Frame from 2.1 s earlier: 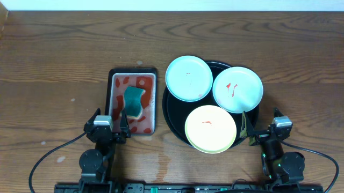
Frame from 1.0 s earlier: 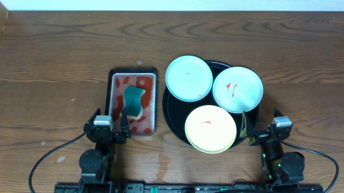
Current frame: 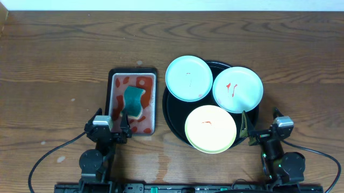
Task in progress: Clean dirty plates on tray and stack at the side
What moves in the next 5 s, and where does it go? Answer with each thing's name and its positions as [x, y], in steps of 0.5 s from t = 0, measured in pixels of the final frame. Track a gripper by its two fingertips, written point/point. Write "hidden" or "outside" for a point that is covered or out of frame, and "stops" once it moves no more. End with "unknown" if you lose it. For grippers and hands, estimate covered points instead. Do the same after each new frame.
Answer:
yellow plate: [211, 129] [211, 129] [211, 129] [211, 129] [211, 129] [211, 129] [212, 129] [208, 116] [201, 122] [204, 123] [204, 123]
robot's left gripper: [102, 109]/[125, 110] [104, 96]/[128, 99] [113, 91]/[136, 89] [117, 113]/[138, 110] [118, 123]/[137, 120] [117, 118]/[137, 116] [117, 118]/[138, 115] [117, 118]/[138, 115] [117, 118]/[138, 115] [116, 111]/[141, 108] [124, 108]/[139, 106]
robot's right gripper: [243, 112]/[271, 108] [240, 111]/[268, 101] [231, 88]/[257, 82] [229, 103]/[250, 101] [234, 132]/[247, 135] [231, 135]/[237, 138] [235, 130]/[235, 130] [230, 105]/[230, 105] [214, 110]/[222, 104] [220, 117]/[233, 114] [220, 119]/[237, 119]

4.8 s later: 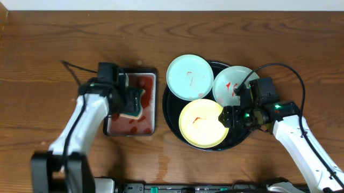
green and yellow sponge: [133, 102] [134, 101] [133, 103] [132, 102] [130, 100] [127, 97] [128, 96] [140, 98] [144, 99] [160, 105] [176, 110]
robot's left gripper: [120, 107]/[138, 104] [135, 106]/[138, 105] [124, 103]/[140, 102] [133, 103]/[134, 103] [128, 91]/[129, 91] [126, 91]/[127, 91] [128, 92]/[130, 92] [140, 93]/[141, 94] [145, 94]/[146, 94] [189, 109]/[190, 109] [199, 125]/[200, 125]
robot's right gripper: [219, 119]/[237, 119] [221, 124]/[239, 125] [221, 127]/[239, 130] [221, 127]/[240, 129] [228, 122]/[250, 127] [229, 125]/[250, 129] [227, 123]/[246, 127] [225, 128]/[231, 128] [225, 126]/[225, 126] stops

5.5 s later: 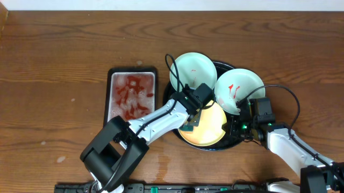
green and yellow sponge: [192, 116] [193, 116] [193, 115] [195, 116] [202, 124] [205, 131] [196, 114] [135, 92] [133, 102] [131, 106] [131, 107]
yellow plate: [202, 122] [202, 122] [201, 121] [201, 121] [202, 122] [203, 123] [203, 123] [203, 123] [203, 122] [205, 119] [209, 113]
robot's left gripper: [186, 116]/[187, 116] [217, 125]/[218, 126] [185, 119]/[186, 119] [190, 111]/[192, 111] [214, 121]/[216, 122] [203, 131]/[205, 132] [194, 109]/[195, 109] [128, 86]/[132, 85] [124, 103]/[133, 100] [113, 99]/[134, 91] [112, 97]/[134, 90]
robot's right gripper: [223, 127]/[223, 127] [224, 127]/[224, 127] [224, 127]/[224, 127] [223, 128]/[223, 128] [224, 127]/[224, 127] [224, 127]/[224, 127] [224, 128]/[224, 128] [224, 128]/[224, 128] [224, 128]/[225, 128] [227, 126]/[227, 126] [240, 111]/[240, 111]

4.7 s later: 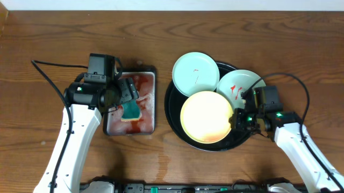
yellow plate: [207, 117] [211, 112] [215, 106] [217, 101] [215, 97] [214, 93] [212, 90] [214, 91] [233, 91] [286, 85] [308, 97]
robot's right gripper: [230, 120]/[230, 120] [245, 109]/[245, 109] [241, 108]/[241, 108] [238, 98]/[238, 98] [232, 89]/[232, 89] [232, 89]/[232, 89] [233, 88]/[233, 88] [233, 88]/[233, 88] [246, 91]/[246, 91] [317, 100]/[317, 100] [327, 120]/[331, 128]

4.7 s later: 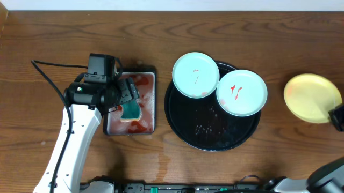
green and yellow sponge: [131, 107] [131, 107] [131, 107] [131, 107] [131, 107] [131, 107] [131, 107] [131, 107] [130, 107] [128, 99] [126, 95]
yellow plate: [313, 98] [303, 97] [299, 96] stops
mint green plate: [242, 93] [242, 93] [242, 93] [241, 93] [231, 102] [214, 117] [212, 117] stops
robot's left gripper: [112, 97]/[134, 89] [112, 97]/[134, 89] [112, 97]/[134, 89] [112, 97]/[134, 89] [112, 97]/[134, 89] [112, 97]/[134, 89] [112, 99]/[134, 91] [120, 108]/[136, 103] [130, 107]/[131, 107] [124, 90]/[125, 90] [123, 93]/[125, 93]
robot's right gripper: [332, 117]/[332, 117] [320, 104]/[325, 115] [277, 87]/[290, 91] [264, 96]/[269, 97] [270, 96]/[270, 96] [237, 113]/[237, 113] [227, 113]/[234, 112] [229, 106]/[237, 104] [230, 113]/[238, 112] [236, 114]/[243, 115] [231, 113]/[237, 113]

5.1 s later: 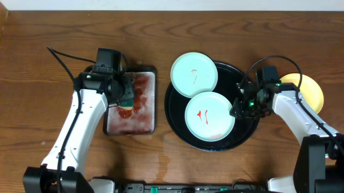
green and yellow sponge: [126, 95] [133, 93] [136, 92] [145, 94] [197, 109] [209, 123] [208, 117] [205, 114] [199, 115] [175, 106] [139, 92]
mint green plate: [210, 116] [211, 116] [207, 119] [210, 117] [210, 122] [209, 122] [207, 120] [205, 120] [204, 121] [208, 120] [215, 117]
mint green plate with faint stains: [194, 75] [194, 75] [196, 73] [196, 73] [196, 73] [196, 73] [200, 71] stops
robot's left gripper: [123, 93]/[125, 93] [131, 92]/[132, 91] [134, 91]/[135, 90] [146, 92]/[147, 92] [196, 107]/[197, 107] [209, 123]/[210, 123] [187, 113]/[188, 114] [217, 121]/[218, 121] [193, 121]/[194, 121] [192, 109]/[193, 110] [141, 86]/[143, 85]
robot's right gripper: [231, 113]/[237, 113] [233, 114]/[234, 114] [230, 118]/[230, 118] [233, 115]/[233, 115] [231, 121]/[231, 121] [231, 121]/[231, 121] [227, 121]/[227, 121] [229, 121]/[229, 121] [227, 121]/[227, 121] [228, 122]/[228, 122] [239, 115]/[239, 115]

